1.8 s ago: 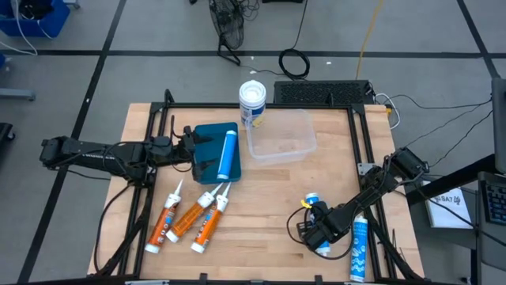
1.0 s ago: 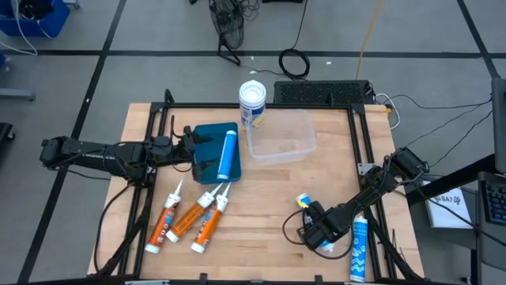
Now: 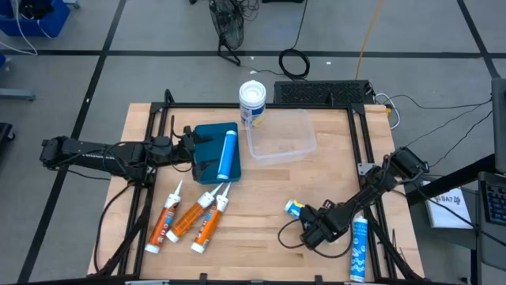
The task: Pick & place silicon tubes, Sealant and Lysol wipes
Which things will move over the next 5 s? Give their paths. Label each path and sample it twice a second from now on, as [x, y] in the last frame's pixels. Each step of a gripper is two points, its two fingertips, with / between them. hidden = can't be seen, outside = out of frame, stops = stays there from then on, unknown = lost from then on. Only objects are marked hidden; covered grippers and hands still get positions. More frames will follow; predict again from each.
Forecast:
blue silicone tube: [313, 222] [306, 218] [296, 213] [295, 211] [290, 206] [286, 201] [288, 185] [291, 163] [291, 158] [291, 158] [287, 157]
robot's right gripper: [318, 222]/[324, 214] [309, 218]/[315, 210] [296, 214]/[302, 206] [292, 211]/[298, 203] [288, 208]/[293, 199] [283, 207]/[286, 196] [282, 192]/[282, 181] [283, 167]/[284, 156] [283, 160]/[284, 149] stops

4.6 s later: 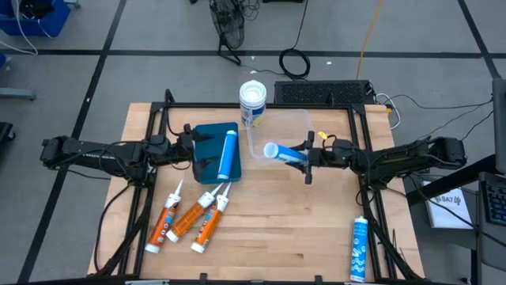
blue silicone tube: [291, 158] [286, 157] [280, 157] [271, 157] [252, 158] [244, 159] [243, 156] [242, 155] [241, 154] [240, 154] [233, 154]
robot's left gripper: [216, 136]/[221, 155] [216, 136]/[221, 155] [217, 135]/[222, 154] [230, 133]/[236, 152] [238, 145]/[239, 166] [238, 143]/[240, 165] [237, 139]/[240, 160] [239, 141]/[242, 162] [239, 143]/[241, 158] [239, 144]/[241, 157] [234, 145]/[236, 158]
robot's right gripper: [283, 160]/[285, 149] [283, 159]/[285, 148] [283, 158]/[284, 147] [263, 159]/[264, 148] [244, 163]/[243, 151] [238, 164]/[237, 152] stops

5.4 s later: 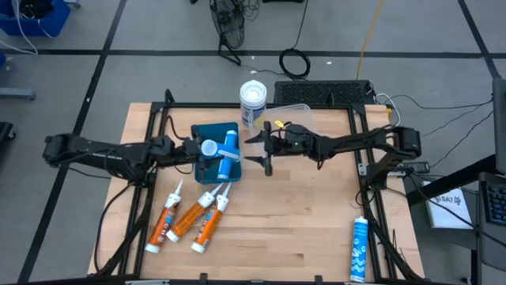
blue silicone tube: [221, 151] [210, 153] [206, 157] [209, 156] [212, 156] [214, 155] [214, 155] [213, 155] stops
robot's left gripper: [224, 142]/[226, 155] [213, 142]/[217, 153] [208, 147]/[213, 154] [204, 150]/[210, 155] [200, 146]/[211, 157] stops
robot's right gripper: [243, 156]/[243, 143] [257, 151]/[259, 138] [261, 152]/[262, 140] [261, 152]/[262, 140] [261, 152]/[262, 140] [260, 156]/[261, 144] [268, 202]/[262, 190] [279, 230]/[278, 216] [305, 259]/[311, 252] [351, 276]/[360, 273] [363, 275]/[372, 271]

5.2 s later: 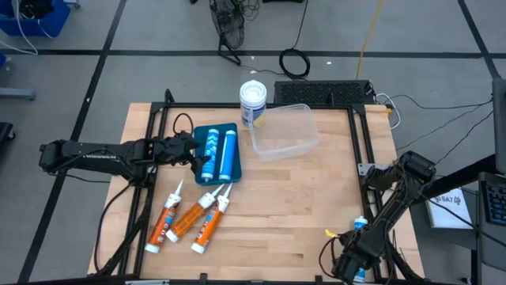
blue silicone tube: [359, 249] [359, 249] [346, 240] [333, 230] [319, 221] [308, 200] [291, 191] [277, 187] [266, 188] [264, 186] [263, 181]
robot's left gripper: [202, 145]/[212, 157] [202, 145]/[212, 157] [202, 145]/[212, 157] [202, 144]/[212, 157] [202, 144]/[213, 157] [204, 143]/[214, 156] [204, 144]/[214, 156] [204, 144]/[213, 155] [204, 144]/[214, 156] [204, 143]/[214, 155] [210, 137]/[219, 149]
robot's right gripper: [365, 270]/[374, 266] [360, 252]/[369, 249] [358, 242]/[368, 240] [347, 240]/[361, 237] [318, 220]/[329, 217] [304, 202]/[313, 198] [285, 192]/[292, 187] [273, 184]/[280, 177] [263, 194]/[266, 184] [259, 191]/[260, 180] [259, 189]/[258, 178]

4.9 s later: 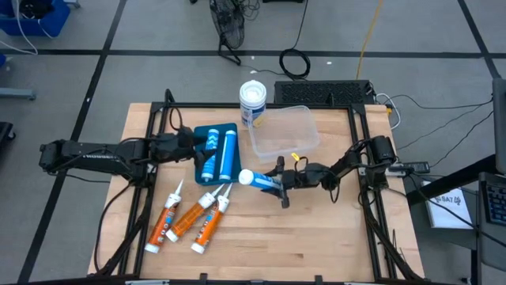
blue silicone tube: [263, 182] [263, 176] [258, 169] [246, 173] [244, 163] [250, 159] [252, 150] [253, 146] [252, 145] [246, 146] [241, 147]
robot's left gripper: [209, 138]/[218, 149] [210, 136]/[219, 147] [209, 133]/[219, 146] [209, 133]/[218, 148] [217, 142]/[224, 158] [220, 136]/[227, 152] [221, 135]/[227, 153] [222, 134]/[227, 152] [219, 137]/[220, 156] [227, 136]/[229, 155] [227, 133]/[229, 152]
robot's right gripper: [259, 189]/[258, 178] [259, 183]/[258, 171] [255, 176]/[255, 164] [242, 181]/[242, 169] [241, 168]/[243, 156] [249, 165]/[251, 152] [252, 155]/[255, 143] [252, 152]/[254, 139] [250, 148]/[252, 135] [242, 150]/[244, 137] [236, 152]/[238, 140]

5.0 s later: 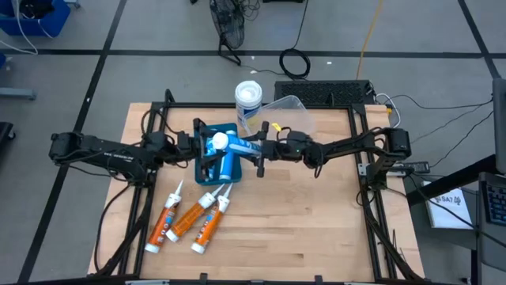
blue silicone tube: [241, 147] [240, 148] [233, 146] [225, 144] [215, 146] [210, 153] [214, 159] [219, 156] [220, 152] [218, 154] [222, 157]
robot's left gripper: [227, 132]/[229, 151] [237, 131]/[239, 150] [238, 135]/[240, 148] [230, 137]/[232, 151] [214, 127]/[219, 138] [213, 140]/[218, 149] [218, 151]/[222, 159] [217, 149]/[223, 162] [218, 150]/[222, 161] [218, 150]/[223, 161] [214, 141]/[219, 152]
robot's right gripper: [236, 152]/[238, 140] [236, 153]/[237, 140] [236, 153]/[237, 140] [236, 151]/[239, 138] [237, 151]/[240, 137] [239, 148]/[242, 134] [239, 147]/[242, 134] [239, 148]/[242, 135] [239, 149]/[242, 136] [239, 149]/[242, 136] [255, 127]/[257, 119]

